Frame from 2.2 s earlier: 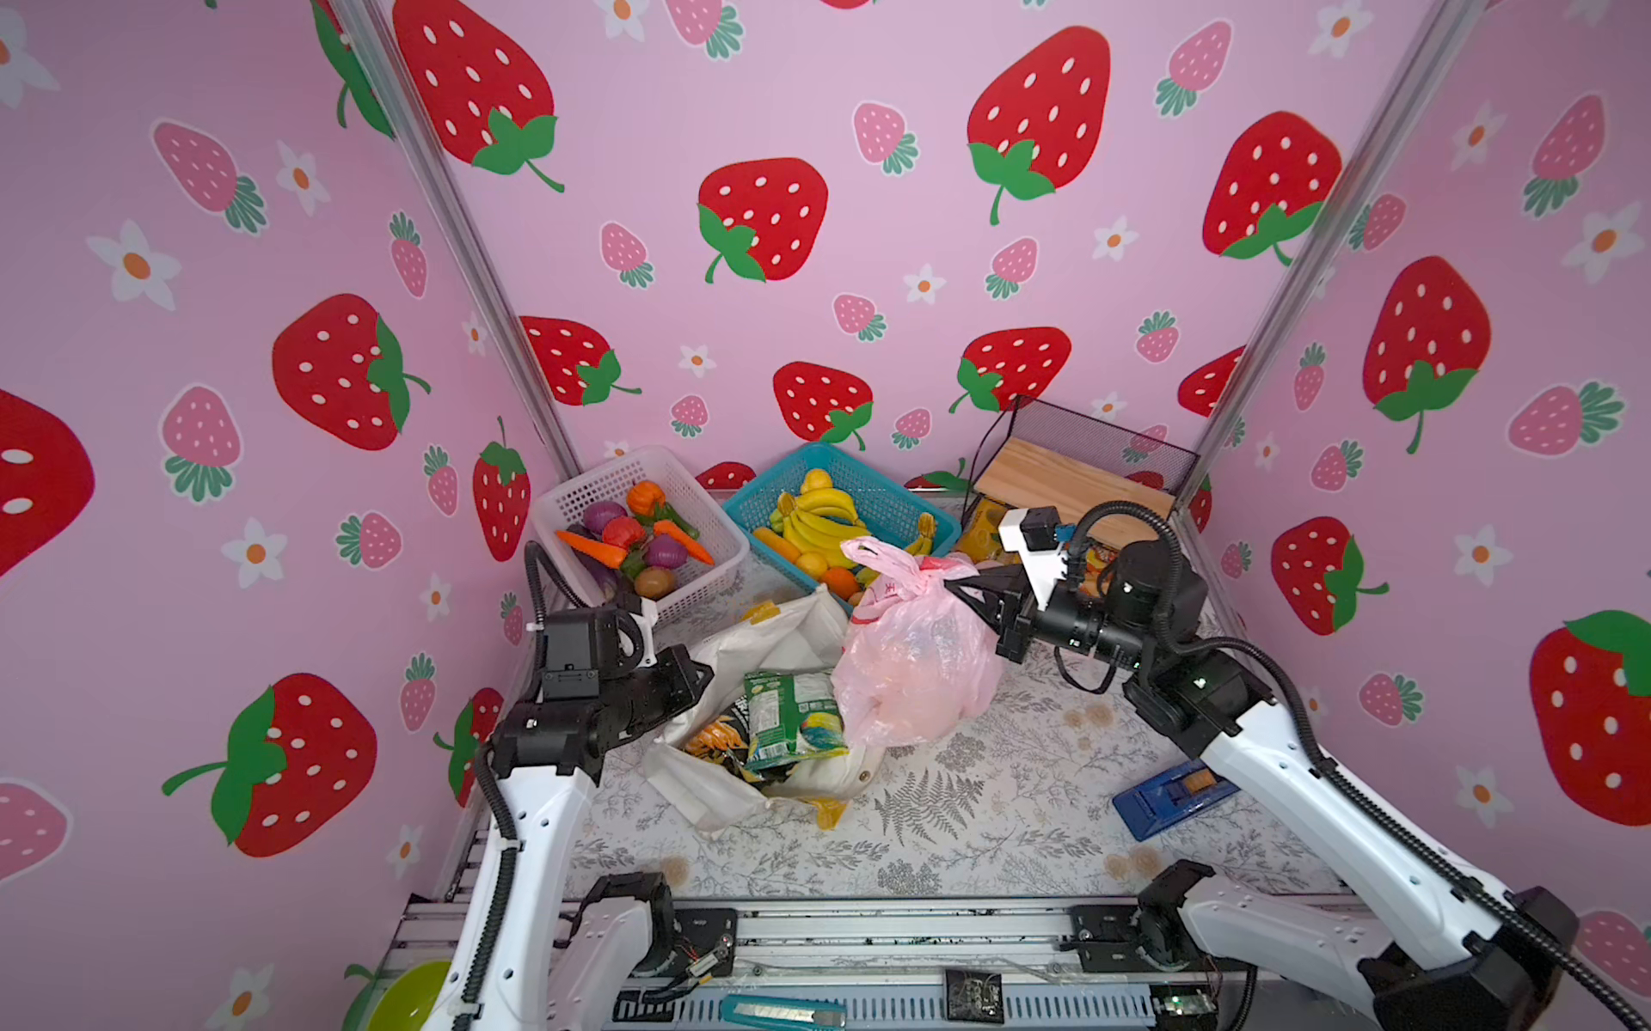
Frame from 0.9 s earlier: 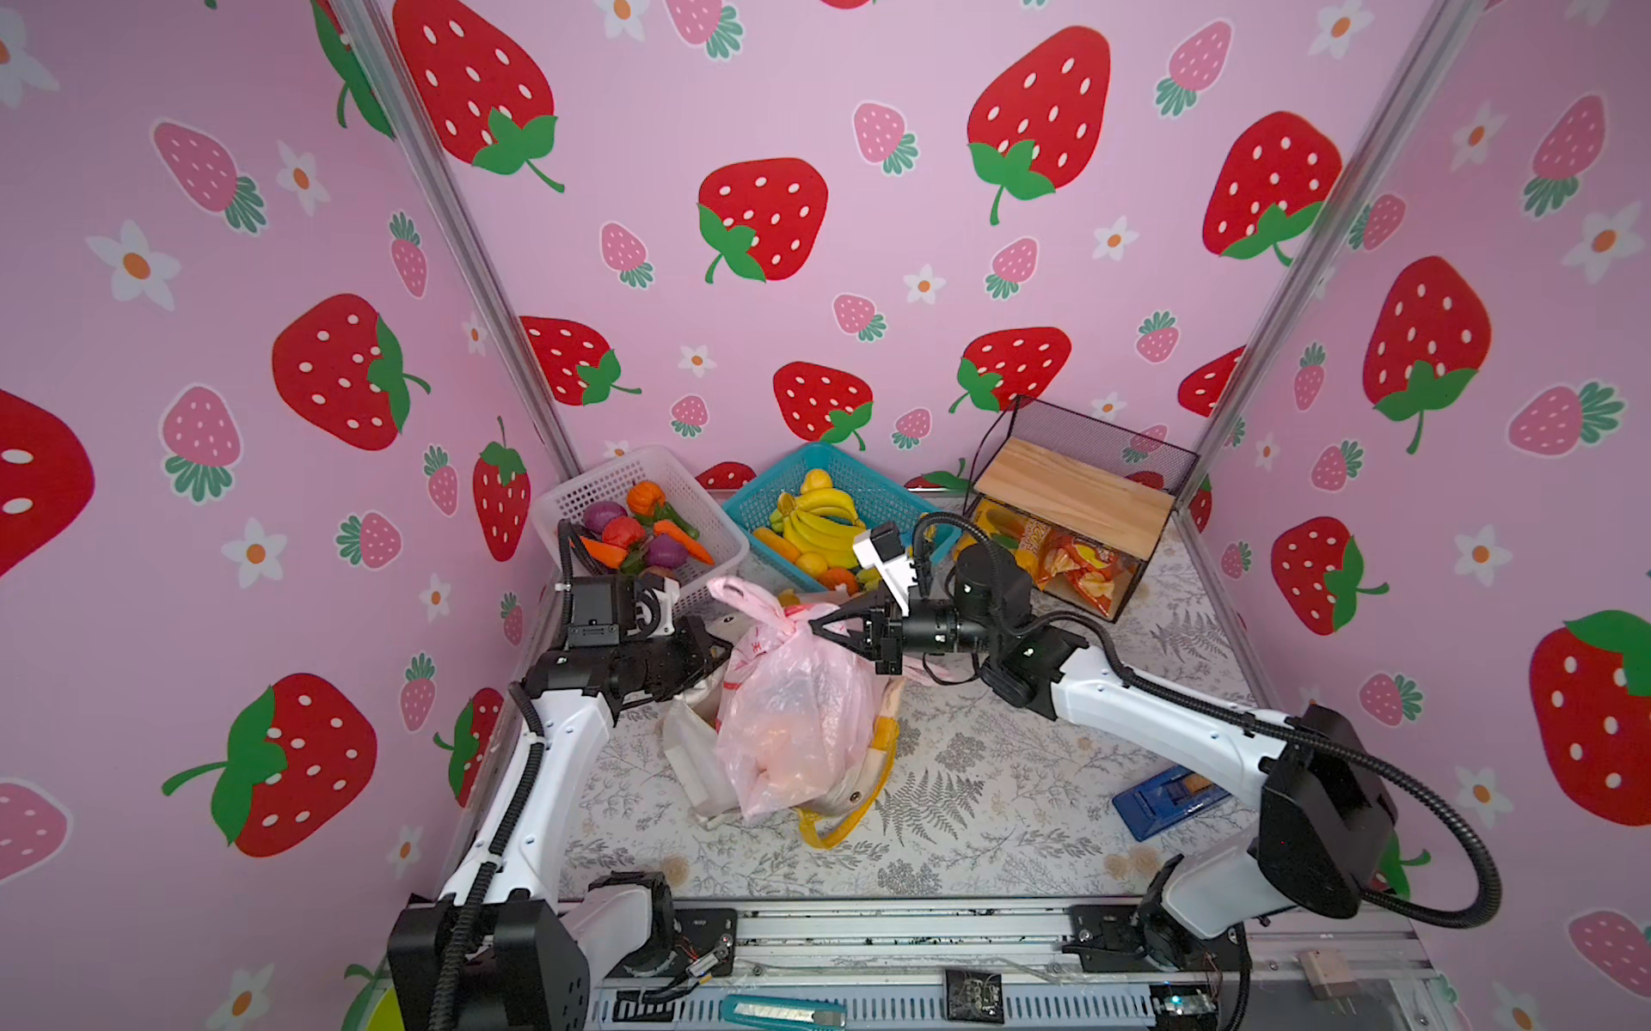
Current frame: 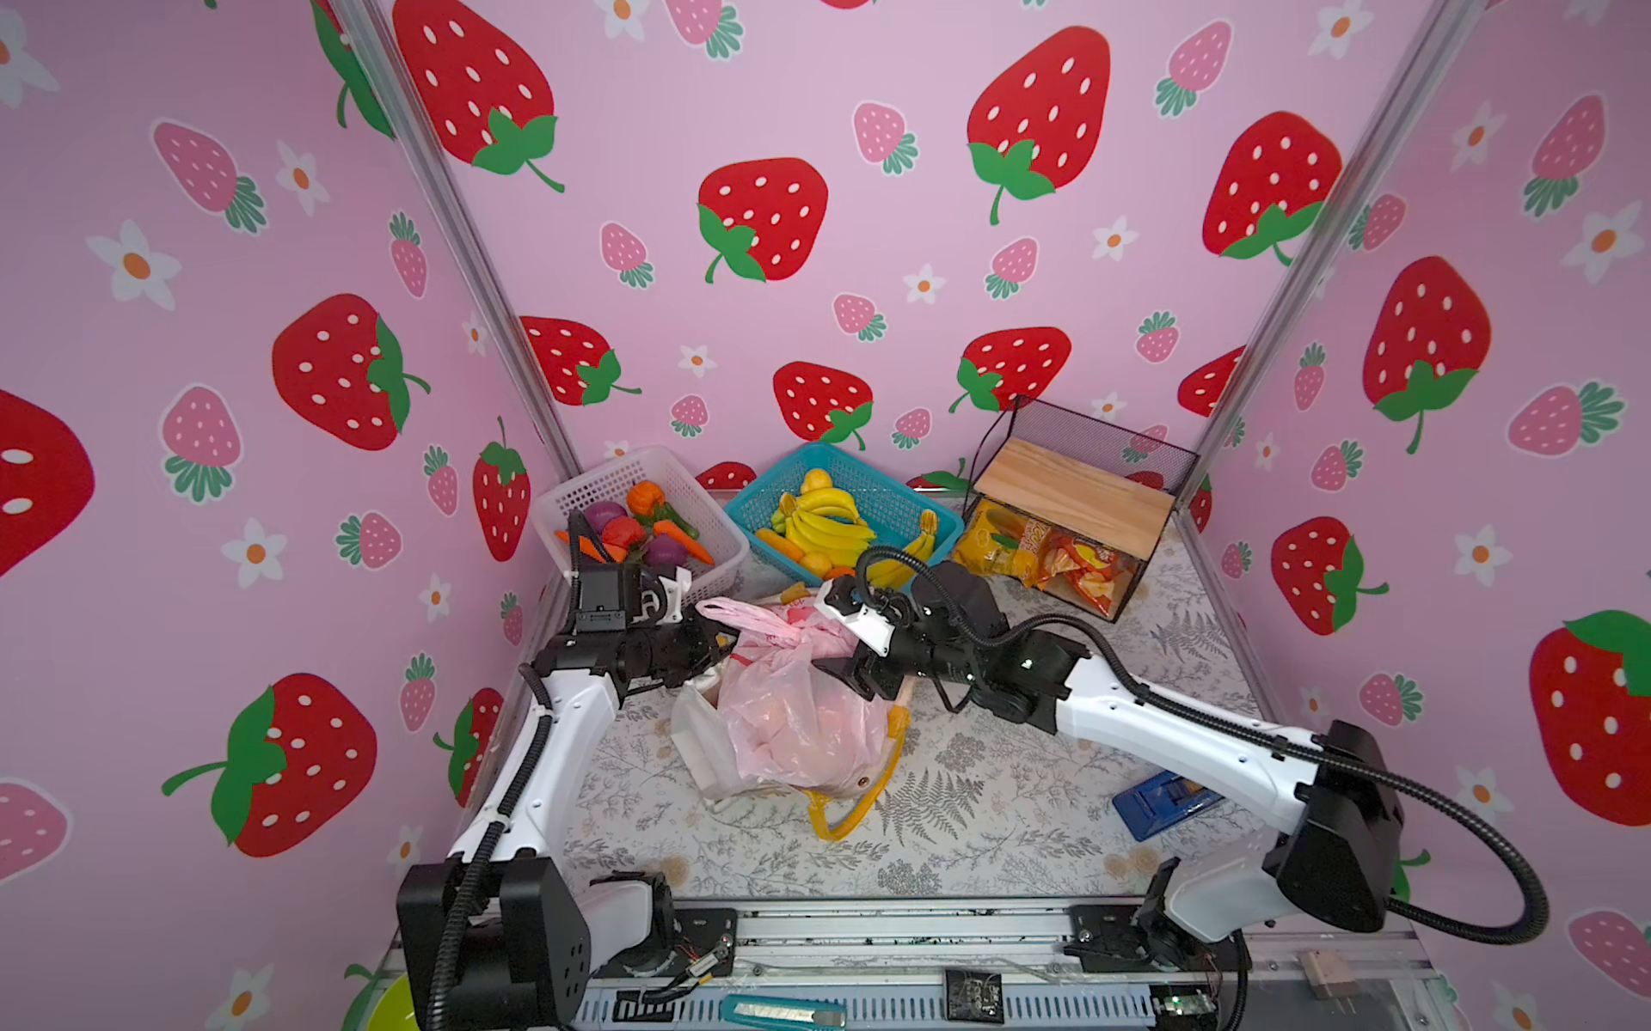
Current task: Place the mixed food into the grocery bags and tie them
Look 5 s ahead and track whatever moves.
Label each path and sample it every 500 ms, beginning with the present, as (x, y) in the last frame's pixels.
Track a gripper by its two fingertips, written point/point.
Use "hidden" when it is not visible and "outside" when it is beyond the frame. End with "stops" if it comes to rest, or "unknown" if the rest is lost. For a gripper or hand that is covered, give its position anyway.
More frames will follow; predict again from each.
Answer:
pink plastic bag: (797, 704) (802, 706) (790, 701) (789, 690) (785, 688) (788, 705) (786, 694) (786, 681) (790, 678) (795, 677) (817, 673)
robot's left gripper: (743, 640)/(745, 638) (743, 641)/(745, 639) (733, 640)/(745, 631) (684, 644)/(715, 630) (710, 645)/(711, 645) (714, 646)/(715, 645) stops
robot's right gripper: (811, 661)/(832, 616) (786, 703)/(797, 655) (770, 672)/(785, 643) (764, 669)/(791, 626) (771, 700)/(784, 660) (735, 700)/(745, 677) (775, 680)/(796, 632) (816, 674)/(834, 649) (787, 676)/(812, 642) (869, 695)/(905, 664) (879, 714)/(881, 712)

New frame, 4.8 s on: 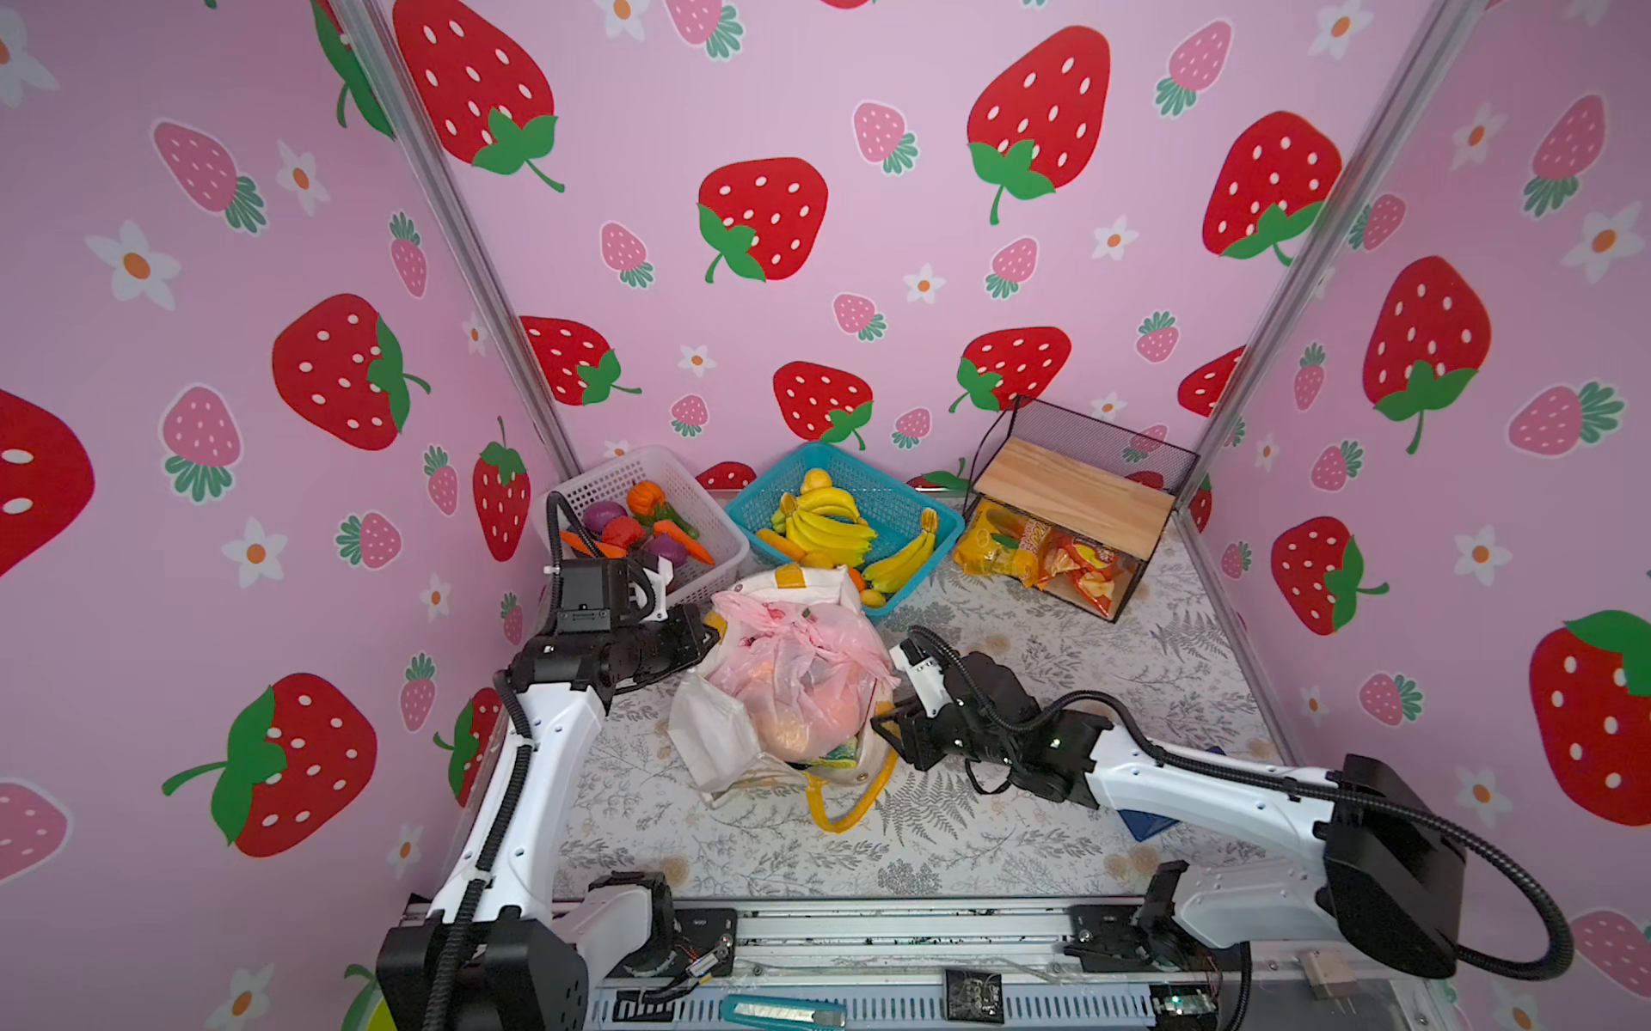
pink plastic bag: (800, 675) (844, 670) (888, 665) (901, 664) (895, 666) (891, 670) (892, 672) (899, 679) (899, 677) (903, 671) (911, 668)
white tote bag with yellow handles: (779, 696) (827, 696) (876, 696) (897, 696) stops
robot's left gripper: (717, 637)/(717, 636) (753, 650)/(754, 650) (809, 661)/(819, 659) (808, 660)/(810, 659) (809, 660)/(810, 660) (810, 659)/(811, 659) (810, 659)/(811, 659) (808, 658)/(809, 658) (807, 657)/(808, 657) (768, 635)/(799, 625) (636, 641)/(699, 615)
robot's right gripper: (870, 719)/(886, 710) (935, 674)/(938, 672) (971, 647)/(986, 642) (939, 602)/(970, 585) (913, 644)/(955, 623) (881, 665)/(916, 640) (833, 631)/(857, 603) (845, 654)/(845, 654) (834, 680)/(853, 656) (1000, 543)/(1069, 523) (1093, 604)/(1163, 617)

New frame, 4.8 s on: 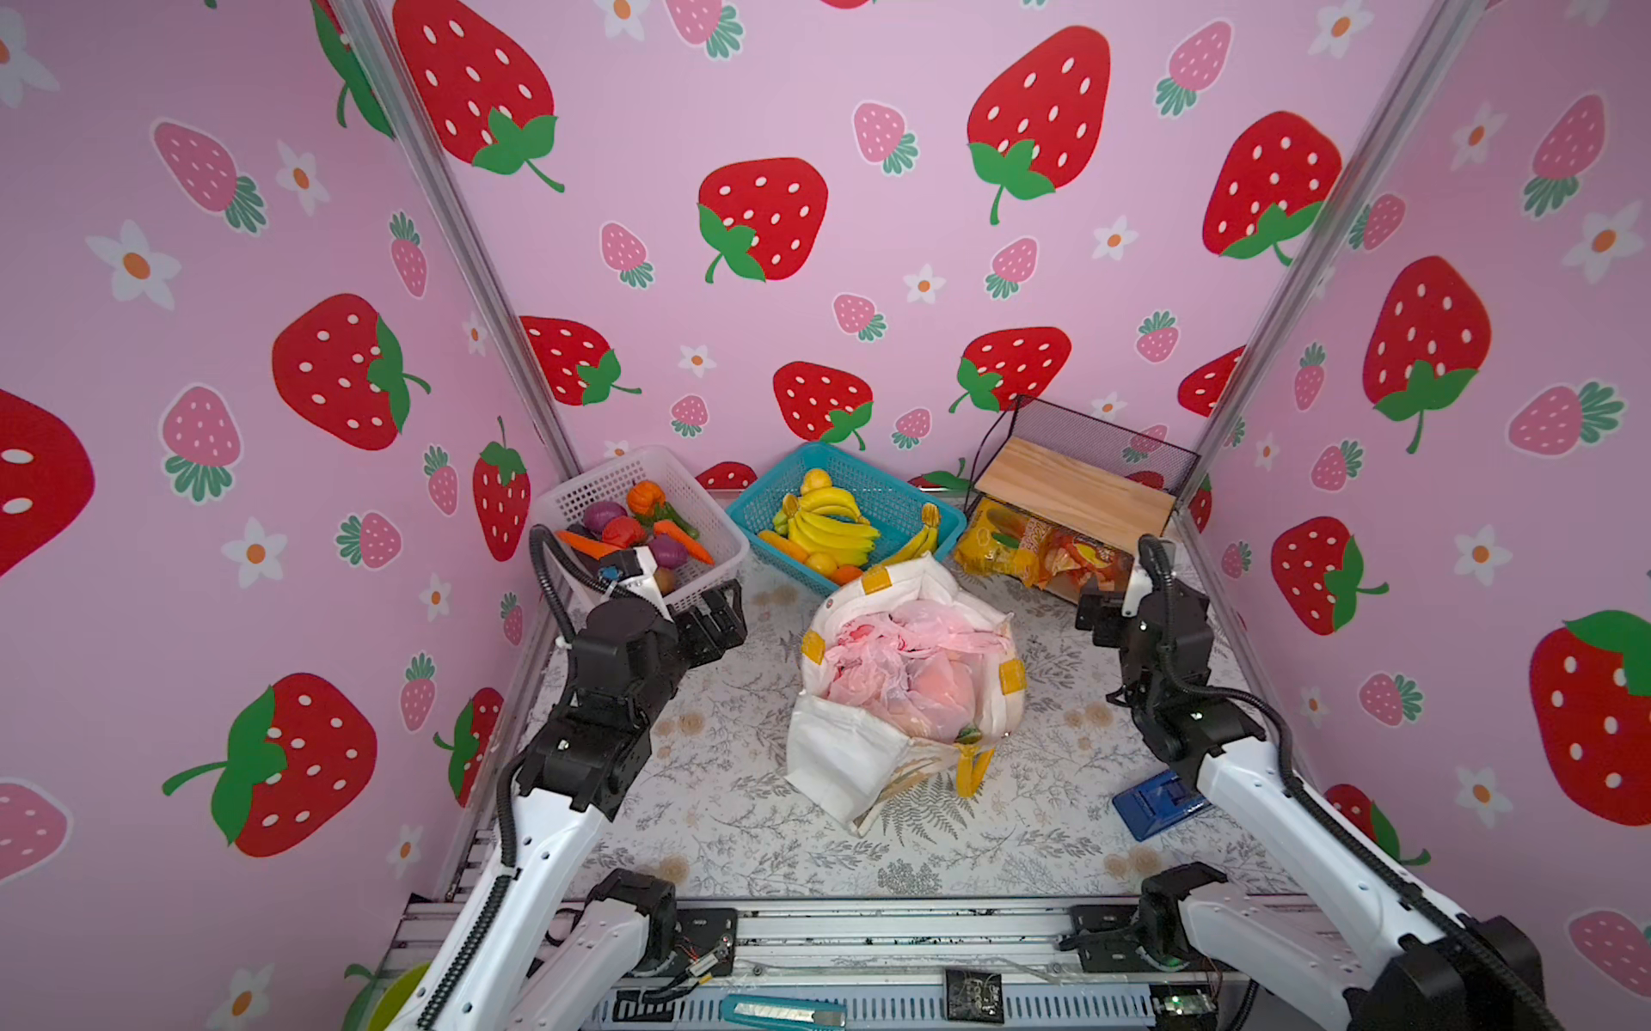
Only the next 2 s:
robot's left gripper: (675, 609)/(734, 586) (635, 661)/(699, 648) (656, 650)/(714, 643) stops
robot's right gripper: (1094, 571)/(1169, 581) (1082, 637)/(1147, 644) (1096, 621)/(1161, 629) stops

